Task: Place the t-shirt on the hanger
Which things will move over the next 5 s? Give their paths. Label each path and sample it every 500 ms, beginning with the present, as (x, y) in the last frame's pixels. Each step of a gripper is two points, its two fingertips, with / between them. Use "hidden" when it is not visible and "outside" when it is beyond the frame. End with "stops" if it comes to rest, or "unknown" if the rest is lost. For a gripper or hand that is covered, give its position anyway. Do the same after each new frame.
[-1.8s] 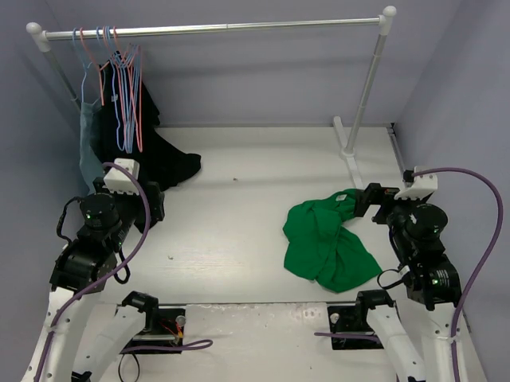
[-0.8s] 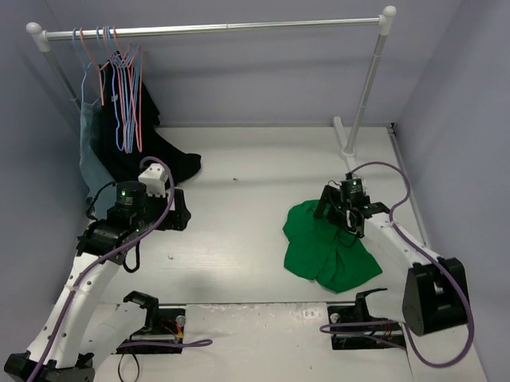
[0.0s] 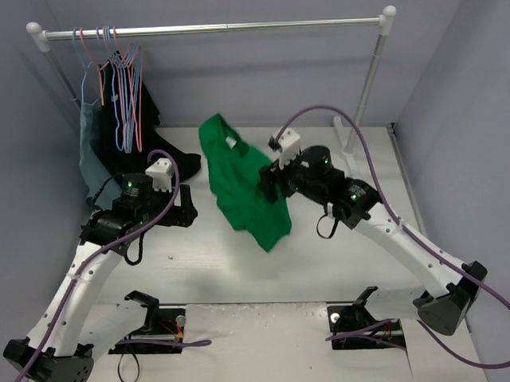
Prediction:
green t-shirt: (245, 185) (249, 226) (250, 237) (250, 237) (245, 199) (238, 154) (253, 182) (252, 195) (249, 204) stops
robot's left gripper: (170, 209)/(196, 212) (183, 225)/(202, 223) (187, 221)/(205, 216) (191, 208)/(200, 204) (197, 198)/(199, 197) (187, 98)/(190, 97) (212, 168)/(214, 167) (219, 230)/(229, 228) (202, 150)/(218, 151) (143, 124)/(152, 122) (133, 133)/(142, 132)
robot's right gripper: (259, 184)/(277, 169) (276, 219)/(282, 214) (241, 232)/(252, 219) (236, 240)/(243, 229) (240, 230)/(241, 228) (268, 118)/(270, 116) (283, 191)/(284, 189) (278, 237)/(291, 224) (273, 223)/(293, 206) (274, 222)/(293, 205) (276, 225)/(295, 208)

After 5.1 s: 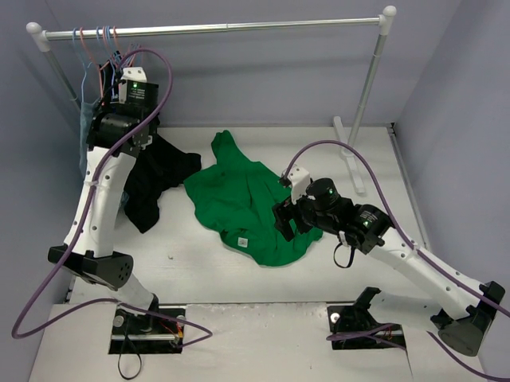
green t-shirt: (249, 204) (249, 204) (249, 204) (249, 204) (249, 204) (249, 204) (249, 204) (249, 204) (249, 204) (252, 196) (253, 187)
pink hanger: (134, 92) (135, 92) (135, 92) (135, 92) (135, 92) (140, 87) (143, 78) (163, 103) (205, 171) (220, 202) (223, 205)
robot's left gripper: (131, 134)/(140, 132) (130, 138)/(139, 137) (132, 136)/(140, 135) (136, 131)/(144, 130) (134, 123)/(142, 122) (142, 121)/(146, 121) (142, 108)/(145, 108) (154, 146)/(157, 146) (195, 213)/(198, 215) (194, 233)/(197, 234) (197, 234)/(200, 235)
robot's right gripper: (276, 225)/(295, 208) (276, 227)/(295, 209) (274, 227)/(293, 210) (269, 228)/(288, 210) (268, 228)/(286, 211) (267, 228)/(285, 211) (266, 227)/(285, 209) (268, 221)/(288, 206) (281, 225)/(293, 221) (292, 214)/(296, 214) (293, 184)/(306, 181)

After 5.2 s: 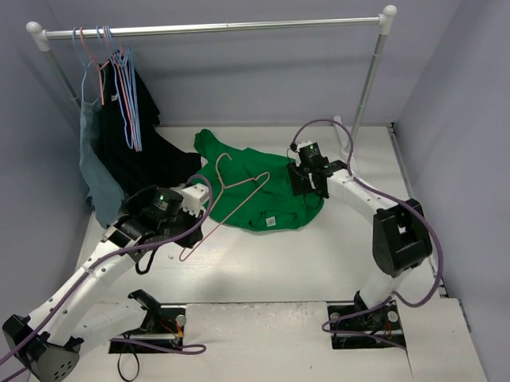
green t-shirt: (253, 185) (252, 185) (252, 185) (252, 185) (253, 185) (253, 185) (253, 185) (253, 185) (253, 185) (254, 181) (262, 178)
pink hanger: (225, 205) (229, 210) (234, 218) (244, 228) (249, 232) (243, 229) (241, 229) (243, 229) (252, 230) (262, 214) (272, 192)
robot's left gripper: (199, 235)/(201, 236) (201, 238)/(204, 239) (205, 245)/(207, 246) (215, 253)/(217, 255) (216, 256)/(218, 258) (212, 254)/(214, 256) (211, 254)/(213, 255) (212, 254)/(214, 256) (220, 256)/(222, 258) (233, 244)/(235, 246) (247, 220)/(250, 222)
robot's right gripper: (295, 192)/(306, 189) (294, 222)/(305, 220) (301, 221)/(303, 220) (305, 211)/(307, 210) (301, 214)/(312, 212) (299, 219)/(311, 217) (300, 225)/(312, 223) (306, 218)/(309, 218) (307, 216)/(309, 216) (299, 196)/(301, 195) (295, 165)/(298, 163)

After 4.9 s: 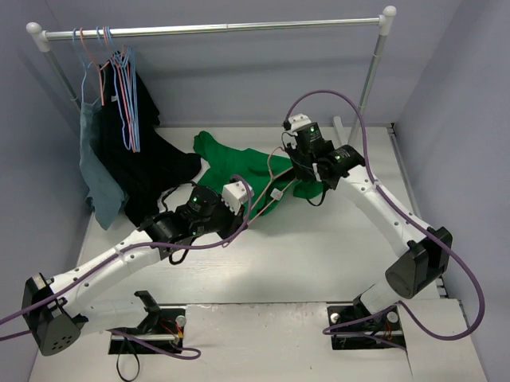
green t-shirt: (257, 176) (274, 182) (283, 199) (288, 199) (287, 200) (285, 200) (285, 201) (286, 202) (293, 204) (289, 204) (287, 203)
pink hanger: (269, 193) (279, 189) (291, 192) (298, 185) (297, 189) (295, 193) (296, 192) (299, 191) (305, 189) (302, 181) (302, 175)
robot's left gripper: (245, 223)/(247, 225) (256, 220)/(258, 222) (265, 218)/(267, 220) (271, 213)/(273, 215) (274, 214)/(276, 215) (275, 219)/(277, 220) (276, 219)/(277, 220) (277, 217)/(279, 218) (272, 195)/(276, 199) (238, 149)/(260, 159) (210, 190)/(231, 185)
robot's right gripper: (297, 171)/(300, 169) (305, 158)/(309, 155) (298, 164)/(300, 161) (292, 170)/(295, 168) (289, 170)/(297, 163) (313, 167)/(330, 156) (319, 180)/(335, 165) (305, 176)/(314, 164) (314, 175)/(316, 172) (319, 169)/(322, 166) (324, 163)/(327, 160)

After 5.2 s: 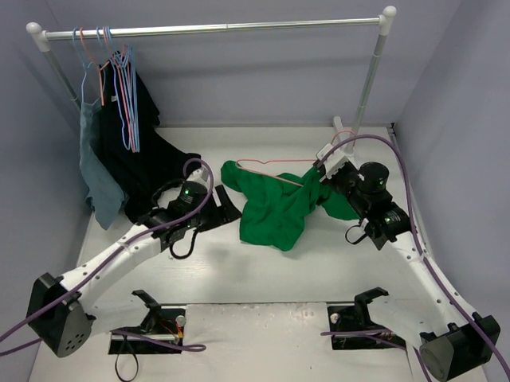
green t-shirt: (287, 202) (288, 203) (288, 203) (288, 203) (288, 204) (287, 198) (283, 185) (274, 187) (265, 191) stops
pink hanger: (303, 174) (304, 174) (304, 174) (303, 176) (302, 177) (306, 177) (295, 174) (285, 175) (277, 178) stops
robot's left gripper: (222, 220)/(240, 213) (261, 211)/(270, 202) (282, 215)/(291, 207) (287, 232)/(295, 228) (282, 235)/(283, 234) (245, 194)/(247, 193) (227, 153)/(229, 153) (230, 165)/(233, 165) (224, 159)/(226, 159) (219, 159)/(222, 160) (234, 162)/(237, 162)
robot's right gripper: (325, 163)/(328, 160) (325, 165)/(328, 162) (324, 166)/(328, 163) (324, 166)/(327, 163) (324, 168)/(327, 165) (331, 170)/(335, 167) (327, 173)/(330, 170) (302, 166)/(304, 162) (297, 170)/(299, 167) (296, 176)/(298, 172) (288, 173)/(290, 170)

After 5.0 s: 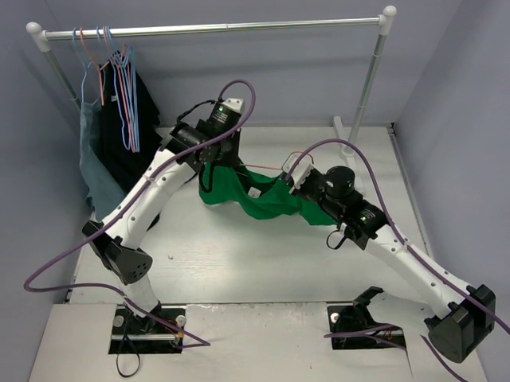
green t-shirt: (266, 193) (268, 199) (269, 202) (269, 201) (269, 202) (270, 201) (271, 202) (273, 202) (274, 203) (275, 205) (264, 177)
pink hanger: (274, 179) (274, 190) (274, 197) (275, 199) (273, 200) (273, 200) (275, 198) (277, 197) (278, 194) (280, 189) (274, 140)
robot's left gripper: (232, 161)/(234, 161) (240, 170)/(244, 171) (236, 166)/(250, 171) (208, 162)/(222, 175) (220, 174)/(229, 189) (229, 187)/(233, 195) (237, 196)/(238, 200) (240, 193)/(242, 198) (242, 198)/(243, 200) (241, 190)/(242, 193) (234, 175)/(236, 178)
robot's right gripper: (289, 174)/(291, 170) (286, 183)/(289, 180) (283, 190)/(285, 187) (286, 192)/(288, 189) (283, 194)/(285, 191) (283, 194)/(285, 190) (285, 190)/(287, 186) (285, 186)/(287, 183) (285, 188)/(286, 184) (290, 185)/(293, 180) (300, 178)/(314, 162)

